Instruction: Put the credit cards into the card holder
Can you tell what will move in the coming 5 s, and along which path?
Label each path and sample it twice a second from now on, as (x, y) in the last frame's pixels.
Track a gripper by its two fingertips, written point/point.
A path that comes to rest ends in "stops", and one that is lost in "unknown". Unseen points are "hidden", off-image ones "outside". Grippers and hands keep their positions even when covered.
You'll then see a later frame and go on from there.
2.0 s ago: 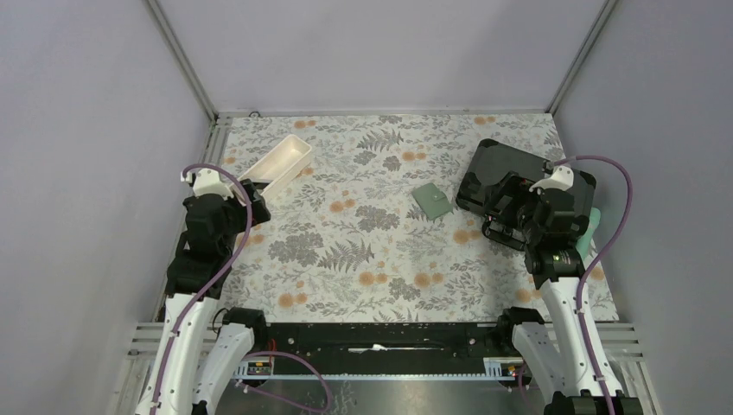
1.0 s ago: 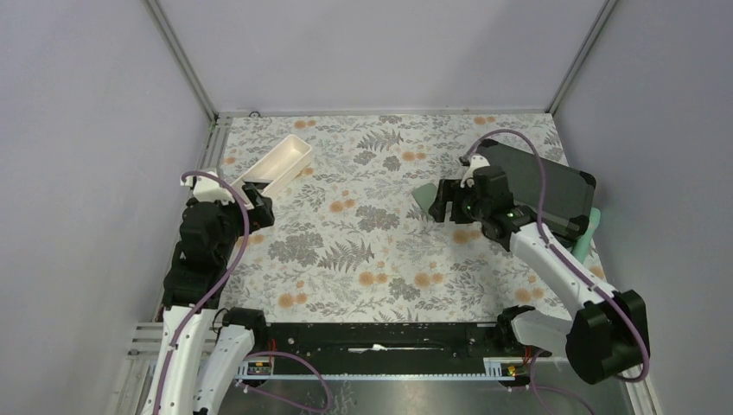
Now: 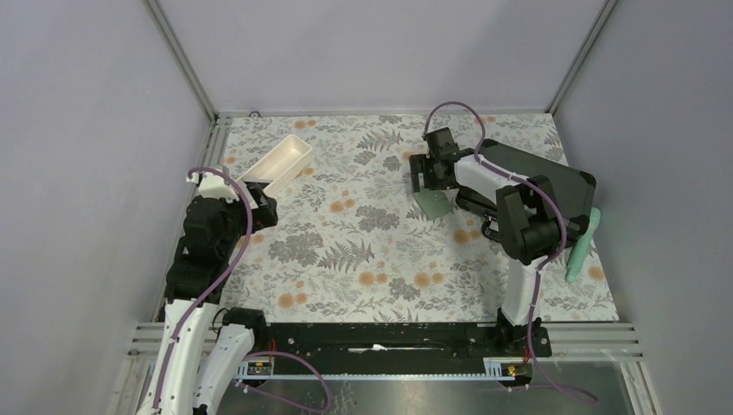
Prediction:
green card holder: (432, 201) (432, 202) (424, 216) (419, 224) (419, 224) (416, 225) (409, 228) (401, 229) (388, 218) (381, 216) (374, 215)
robot's left gripper: (239, 208)/(274, 200) (241, 208)/(276, 200) (242, 208)/(277, 200) (296, 224)/(322, 216) (350, 233)/(377, 230) (351, 226)/(377, 222) (350, 228)/(376, 223) (352, 229)/(375, 224) (349, 228)/(368, 222) (367, 227)/(380, 222) (373, 226)/(376, 224)
robot's right gripper: (417, 190)/(443, 187) (415, 192)/(440, 190) (410, 217)/(436, 214) (409, 219)/(438, 219) (417, 223)/(439, 223) (424, 228)/(438, 229) (425, 227)/(425, 227) (413, 235)/(413, 235) (403, 221)/(403, 221) (394, 218)/(394, 218) (389, 220)/(389, 220)

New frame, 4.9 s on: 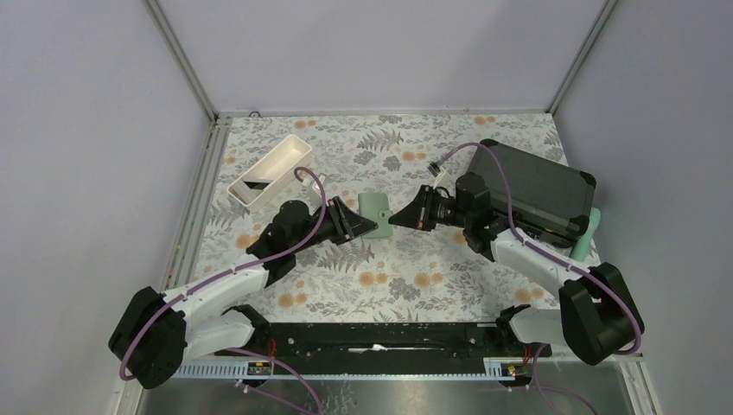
green card holder: (374, 214) (368, 223) (361, 231) (356, 237) (352, 238) (349, 238) (348, 238) (346, 238) (349, 243) (366, 257) (382, 270)
robot's left gripper: (372, 226)/(377, 224) (370, 229)/(372, 228) (355, 241)/(357, 239) (352, 245)/(354, 243) (350, 247)/(351, 245) (349, 246)/(350, 244) (349, 247)/(350, 245) (348, 247)/(349, 245) (345, 247)/(346, 246) (330, 249)/(348, 236) (322, 253)/(344, 242)
robot's right gripper: (389, 220)/(389, 220) (386, 217)/(398, 216) (375, 236)/(392, 222) (366, 242)/(379, 229) (361, 248)/(373, 235) (360, 248)/(369, 239) (360, 242)/(364, 238) (360, 239)/(360, 239) (362, 230)/(362, 230) (370, 230)/(370, 230) (382, 247)/(382, 247)

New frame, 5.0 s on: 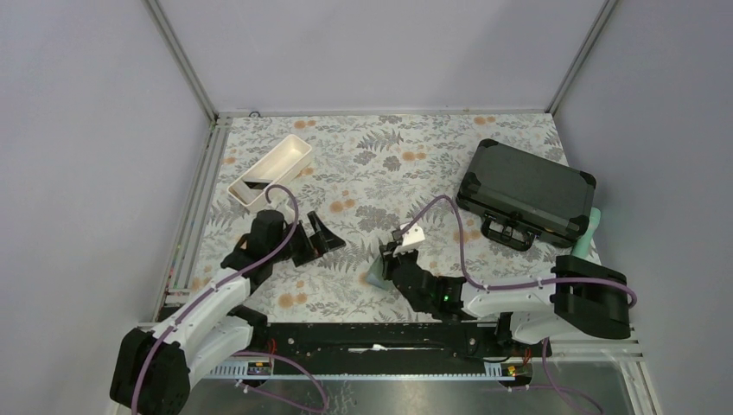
green card holder: (384, 272) (395, 273) (399, 270) (395, 248) (389, 238) (382, 229) (378, 222) stops
robot's left gripper: (323, 253)/(344, 242) (344, 258)/(364, 253) (357, 252)/(374, 248) (356, 231)/(368, 232) (356, 231)/(363, 232) (363, 231)/(365, 230) stops
robot's right gripper: (382, 245)/(382, 245) (398, 249)/(398, 249) (407, 245)/(407, 245) (402, 220)/(402, 220) (393, 202)/(393, 202) (385, 194)/(385, 194) (382, 194)/(382, 194) (382, 195)/(382, 195) (386, 192)/(386, 192) (389, 187)/(389, 187) (390, 185)/(390, 185)

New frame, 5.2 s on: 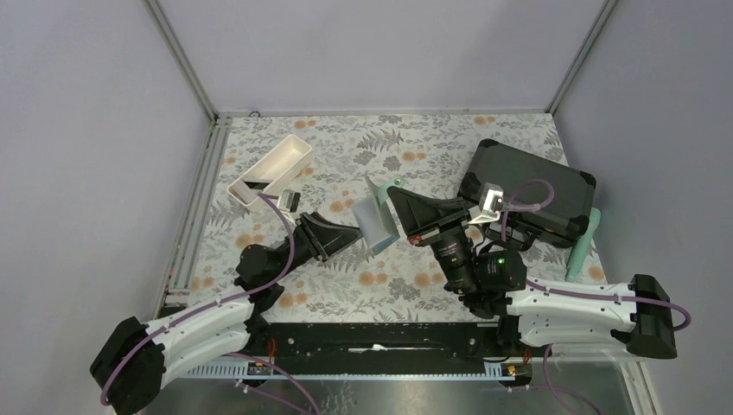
green card holder: (377, 217) (376, 218) (377, 225) (373, 242) (371, 254) (370, 263) (369, 263) (369, 261) (370, 253) stops
robot's left gripper: (366, 230)/(363, 231) (371, 226)/(368, 227) (367, 227)/(367, 227) (358, 251)/(359, 250) (356, 259)/(357, 258) stops
robot's right gripper: (390, 185)/(390, 185) (390, 186)/(390, 186) (392, 194)/(393, 194) (406, 225)/(430, 223) (397, 252)/(416, 248) (365, 258)/(376, 255) (356, 262)/(370, 259) (355, 270)/(367, 266) (365, 266)/(368, 265) (367, 265)/(376, 262) (365, 254)/(383, 248)

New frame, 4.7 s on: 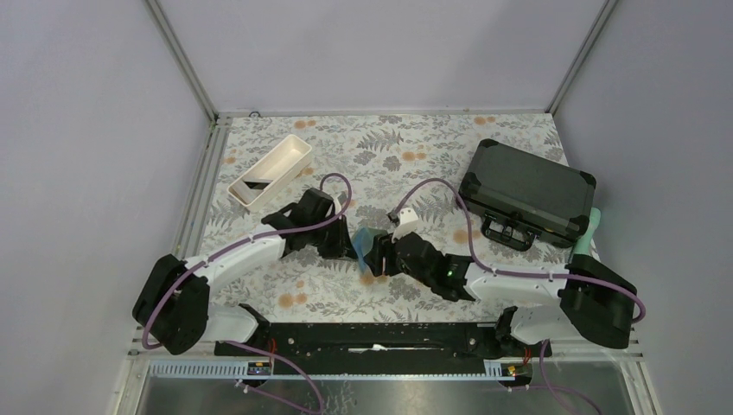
robot's left gripper: (356, 258)/(357, 258) (359, 266)/(360, 266) (358, 265)/(359, 265) (357, 262)/(359, 262) (356, 265)/(357, 264) (353, 268)/(354, 268) (341, 264)/(351, 263) (334, 244)/(356, 239) (349, 256)/(363, 250) (359, 253)/(360, 252) (359, 253)/(361, 252)
robot's right gripper: (365, 257)/(382, 252) (360, 260)/(379, 253) (362, 260)/(380, 253) (370, 257)/(384, 253) (380, 251)/(393, 249) (382, 257)/(394, 255) (385, 254)/(385, 254) (385, 261)/(385, 261) (384, 260)/(384, 260) (387, 246)/(400, 246) (363, 250)/(367, 249)

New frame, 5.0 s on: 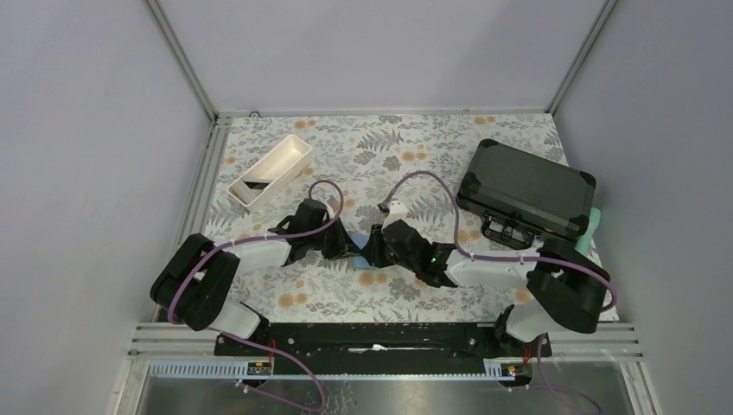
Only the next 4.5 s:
robot's left gripper: (359, 253)/(361, 252) (358, 253)/(360, 253) (347, 249)/(358, 247) (331, 230)/(354, 229) (356, 245)/(368, 242) (357, 247)/(368, 244) (357, 247)/(368, 244) (348, 229)/(368, 227) (285, 175)/(308, 166) (259, 180)/(273, 166)
robot's right gripper: (362, 251)/(366, 250) (377, 250)/(381, 250) (380, 251)/(385, 250) (379, 251)/(384, 250) (379, 251)/(384, 250) (382, 253)/(387, 252) stops

